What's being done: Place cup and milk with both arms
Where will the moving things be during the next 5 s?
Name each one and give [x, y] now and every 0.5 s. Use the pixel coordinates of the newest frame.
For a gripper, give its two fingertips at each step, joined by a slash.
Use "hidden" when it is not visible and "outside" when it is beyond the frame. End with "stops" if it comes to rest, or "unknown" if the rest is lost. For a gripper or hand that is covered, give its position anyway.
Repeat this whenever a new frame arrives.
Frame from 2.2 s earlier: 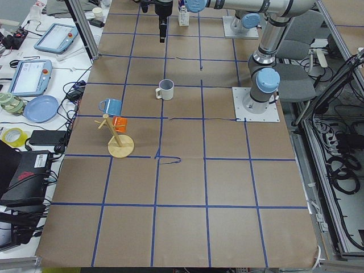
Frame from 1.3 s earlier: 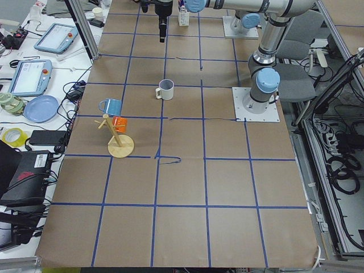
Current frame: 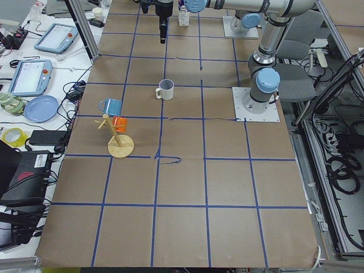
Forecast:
white mug: [166, 90] [166, 90] [166, 90] [166, 90] [166, 90] [166, 90] [166, 90] [166, 90] [168, 70] [171, 55] [176, 51]
robot's left gripper: [163, 44]/[163, 33] [163, 45]/[163, 34] [163, 45]/[163, 34] [165, 52]/[164, 40] [166, 82]/[166, 70] [166, 95]/[167, 83] [167, 98]/[168, 88] [167, 93]/[167, 91] [167, 77]/[167, 76] [175, 58]/[175, 57] [179, 55]/[179, 54]

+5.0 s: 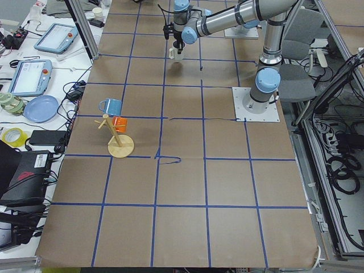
blue and white milk carton: [184, 13] [184, 13] [184, 13] [184, 13] [184, 13] [184, 13] [180, 12] [176, 11] [174, 19] [174, 31] [175, 33]
robot's left gripper: [180, 55]/[179, 54] [178, 56]/[178, 55] [175, 55]/[174, 49] [167, 52]/[167, 43] [164, 46]/[166, 35] stops
robot's right gripper: outside outside outside outside outside [186, 5]/outside [185, 5]/[185, 2] [179, 2]/outside [172, 11]/[173, 9] [176, 25]/[176, 22] [178, 31]/[178, 28]

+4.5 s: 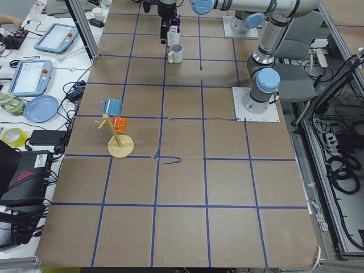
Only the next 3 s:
robot's right gripper: [175, 24]/[176, 21] [178, 31]/[178, 28] [178, 32]/[178, 28] [174, 27]/[174, 19] [167, 6]/outside outside outside

